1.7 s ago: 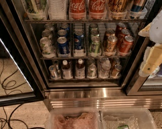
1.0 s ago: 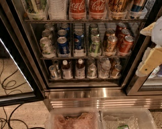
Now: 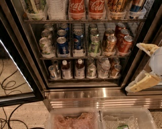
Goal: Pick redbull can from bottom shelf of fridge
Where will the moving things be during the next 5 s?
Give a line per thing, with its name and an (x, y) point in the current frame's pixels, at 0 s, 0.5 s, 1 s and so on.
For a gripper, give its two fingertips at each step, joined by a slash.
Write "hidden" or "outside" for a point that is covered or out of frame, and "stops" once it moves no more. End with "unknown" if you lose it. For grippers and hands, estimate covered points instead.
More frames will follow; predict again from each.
robot gripper: (137, 45)/(126, 90) (131, 44)/(120, 88) (117, 43)/(104, 86) (100, 44)/(86, 85) (94, 45)/(81, 85) (92, 55)/(77, 92) (88, 64)/(76, 99) (83, 70)/(77, 104) (80, 72)/(76, 106) (81, 72)/(74, 104) (76, 69)/(65, 100)

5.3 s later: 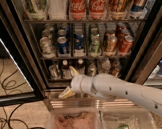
robot gripper: (70, 67)/(59, 97) (63, 67)/(54, 97) (60, 69)/(51, 98) (58, 70)/(49, 99) (54, 70)/(45, 98) (54, 70)/(43, 98) (55, 70)/(44, 97) (57, 70)/(45, 95) (57, 70)/(45, 95) stops

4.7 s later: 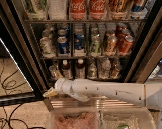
robot gripper: (57, 71)/(43, 95) (58, 71)/(44, 96) (59, 71)/(45, 95) (59, 71)/(43, 94) (58, 71)/(42, 94) (58, 72)/(40, 93) (59, 72)/(39, 92) (60, 71)/(40, 91) (60, 71)/(42, 90) (60, 70)/(44, 89) (60, 70)/(45, 89)

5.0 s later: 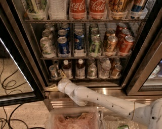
robot gripper: (60, 70)/(45, 89) (59, 71)/(46, 85) (59, 70)/(47, 83) (58, 69)/(47, 82) (58, 69)/(46, 81) (58, 67)/(46, 80) (57, 68)/(46, 79) (57, 69)/(49, 75) (57, 68)/(49, 75) (56, 68)/(48, 74) (54, 66)/(47, 74)

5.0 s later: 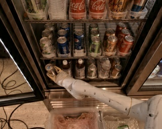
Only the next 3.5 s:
silver and blue Red Bull can: (51, 70) (51, 70) (53, 73) (56, 78) (60, 83) (61, 88) (60, 89) (59, 90)
robot gripper: (54, 66)/(47, 74) (53, 66)/(46, 74) (55, 69)/(49, 78) (59, 74)/(52, 83) (62, 79)/(56, 89) (64, 83)/(58, 95) (62, 84)/(57, 96) (61, 85)/(56, 98)

